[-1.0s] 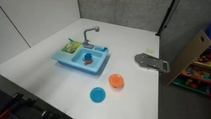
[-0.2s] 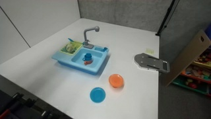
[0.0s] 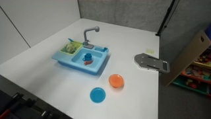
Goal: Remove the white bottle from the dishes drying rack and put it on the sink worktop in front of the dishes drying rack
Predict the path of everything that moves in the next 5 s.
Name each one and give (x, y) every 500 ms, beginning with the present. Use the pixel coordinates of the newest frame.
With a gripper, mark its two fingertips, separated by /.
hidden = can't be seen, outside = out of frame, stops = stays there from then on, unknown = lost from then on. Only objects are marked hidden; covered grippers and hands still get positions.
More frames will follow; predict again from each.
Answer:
white bottle: (70, 48) (70, 48) (70, 48) (70, 48) (70, 48) (70, 48) (70, 48) (70, 48) (71, 48) (70, 48) (68, 44)
gripper: outside (43, 2)/(29, 4) (57, 19)/(45, 18) (64, 29)/(53, 27) (68, 37)/(59, 35) (69, 38)/(60, 35) (72, 43)/(64, 40) (73, 46)/(65, 43) (73, 48)/(69, 47) (72, 47)/(69, 46) (70, 41)/(67, 41)

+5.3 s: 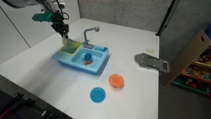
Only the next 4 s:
white bottle: (66, 41) (66, 45) (66, 49) (65, 52) stops
gripper: (67, 38)/(64, 38) (65, 41)/(62, 40) (67, 48)/(64, 47) (67, 49)/(64, 49) (66, 51)/(63, 50) (68, 50)/(60, 48) (66, 46)/(56, 45) (63, 36)/(52, 34) (57, 23)/(44, 20)

